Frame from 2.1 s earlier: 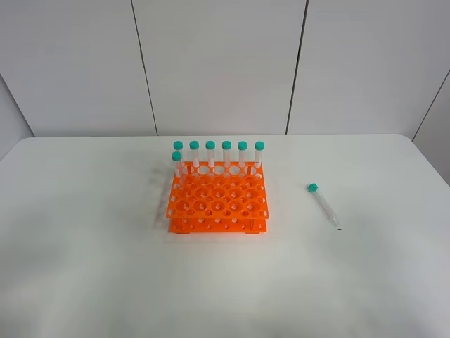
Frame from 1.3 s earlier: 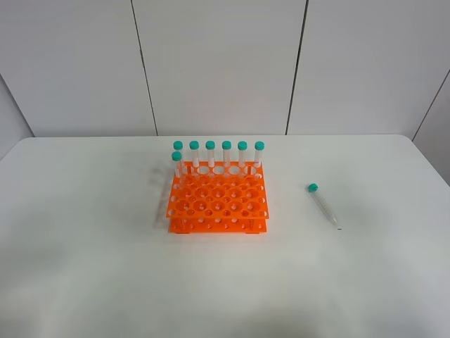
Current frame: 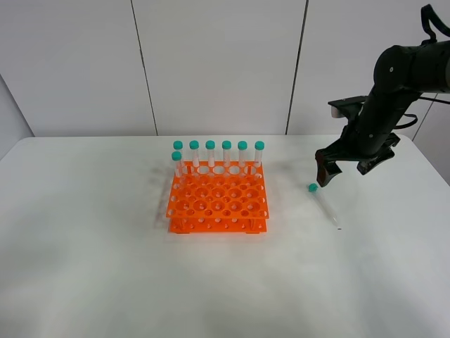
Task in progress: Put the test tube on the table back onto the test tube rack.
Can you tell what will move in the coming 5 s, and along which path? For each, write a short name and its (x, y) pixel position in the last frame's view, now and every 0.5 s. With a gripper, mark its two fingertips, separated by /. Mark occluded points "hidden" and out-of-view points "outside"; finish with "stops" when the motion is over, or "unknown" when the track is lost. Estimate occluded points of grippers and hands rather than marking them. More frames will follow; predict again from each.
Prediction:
clear test tube with green cap: (324, 205) (324, 205) (324, 205) (324, 205) (324, 205) (325, 204) (333, 189) (356, 155) (342, 161) (265, 170) (246, 185)
right gripper: (322, 187)/(362, 174) (311, 211)/(348, 200) (309, 215)/(347, 206) (311, 214)/(348, 205) (312, 213)/(346, 205) (319, 213)/(340, 207) (333, 197)/(341, 194) (353, 167)/(356, 161) (340, 176)/(334, 162) (267, 188)/(262, 179) (249, 203)/(243, 193)

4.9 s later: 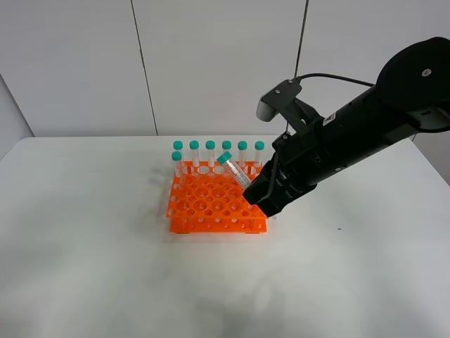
clear test tube with green cap: (247, 186) (242, 183) (234, 178) (233, 178) (232, 179) (231, 185) (229, 185) stops
left gripper: outside (8, 132)/(0, 149) (111, 121)/(86, 139) (195, 123)/(176, 142) (221, 142)/(200, 159) (223, 142)/(203, 159) (224, 141)/(205, 159) (223, 142)/(205, 158) stops
right gripper: (250, 203)/(244, 194) (245, 202)/(240, 193) (239, 198)/(233, 188) (237, 197)/(231, 187) (235, 196)/(229, 186) (233, 201)/(227, 191) (231, 201)/(225, 190) (231, 203)/(225, 192) (231, 203)/(225, 192) (227, 201)/(221, 190) (225, 200)/(219, 188)

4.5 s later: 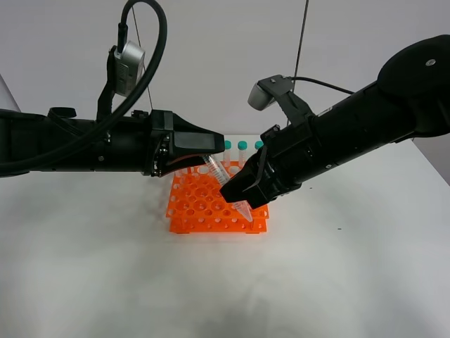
clear test tube with green cap: (227, 186) (227, 186) (228, 186) (228, 186) (227, 185) (226, 184) (226, 184) (226, 184) (226, 184) (226, 181) (225, 171)
left gripper: (224, 144)/(207, 158) (222, 145)/(209, 156) (220, 146)/(211, 155) (219, 146)/(212, 154) (219, 146)/(211, 154) (218, 146)/(210, 154) (218, 146)/(210, 154) (218, 146)/(210, 154) (218, 146)/(210, 154) (217, 142)/(209, 150) (214, 130)/(205, 139)
right gripper: (226, 201)/(221, 190) (225, 200)/(219, 188) (223, 198)/(216, 186) (255, 175)/(249, 163) (328, 152)/(346, 145) (381, 176)/(436, 176) (394, 196)/(449, 196) outside outside outside outside

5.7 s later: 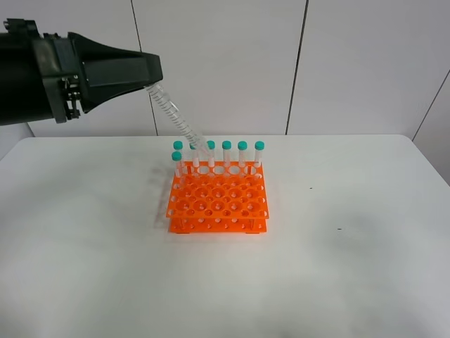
clear test tube with green cap: (177, 115) (143, 138) (180, 140) (200, 145) (196, 151) (193, 157) (194, 159) (194, 160) (192, 159) (193, 161) (195, 163)
left gripper: (161, 68)/(153, 78) (148, 119)/(142, 111) (191, 134)/(186, 112) (219, 139)/(211, 118) (214, 143)/(205, 126) (210, 147)/(201, 133) (211, 150)/(202, 135) (211, 151)/(202, 134) (211, 151)/(202, 134) (211, 153)/(203, 137) (213, 156)/(204, 140)

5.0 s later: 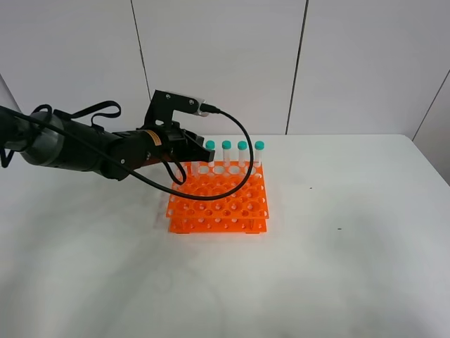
clear test tube with green cap: (195, 163) (196, 171) stops
left gripper: (213, 156)/(204, 140) (214, 164)/(204, 149) (215, 167)/(205, 153) (215, 168)/(205, 155) (216, 166)/(208, 153) (209, 125)/(203, 114) (162, 130)/(139, 123) (100, 154)/(60, 153) (41, 196)/(2, 197) (20, 230)/(0, 231) outside

